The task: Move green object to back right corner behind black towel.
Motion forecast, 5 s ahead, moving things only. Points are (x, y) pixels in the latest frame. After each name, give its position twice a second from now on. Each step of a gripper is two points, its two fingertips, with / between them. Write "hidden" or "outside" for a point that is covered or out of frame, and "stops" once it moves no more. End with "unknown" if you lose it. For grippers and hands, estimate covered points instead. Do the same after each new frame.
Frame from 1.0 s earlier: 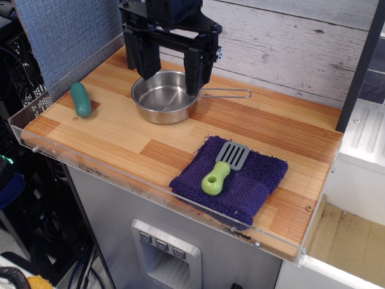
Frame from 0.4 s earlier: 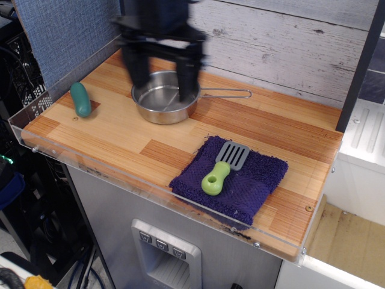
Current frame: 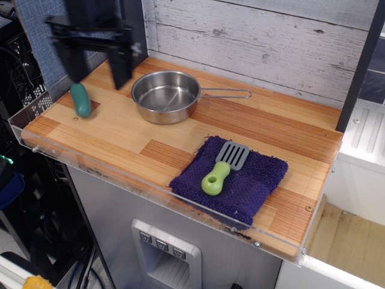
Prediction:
green toy cucumber: (81, 100) (81, 100) (81, 100) (80, 100) (76, 101) (84, 72) (92, 43) (192, 38) (304, 65) (287, 102) (288, 131)
black robot gripper: (78, 82)/(119, 89) (60, 83)/(100, 91) (42, 85)/(81, 93) (46, 97)/(82, 104) (57, 111)/(91, 116) (69, 86)/(98, 91) (80, 62)/(105, 66) (176, 60)/(203, 64) (285, 87)/(313, 92) (269, 122)/(295, 128) (269, 149)/(294, 156)

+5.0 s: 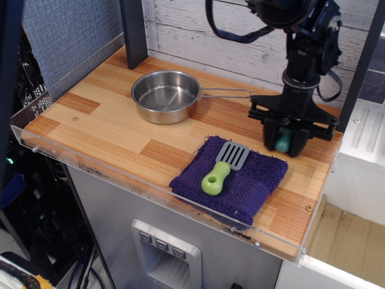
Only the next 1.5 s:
green toy cucumber: (288, 131) (293, 127) stops
black robot gripper: (269, 149)/(294, 156) (270, 145)/(300, 153) (271, 108)/(318, 119) (248, 65)/(301, 70)

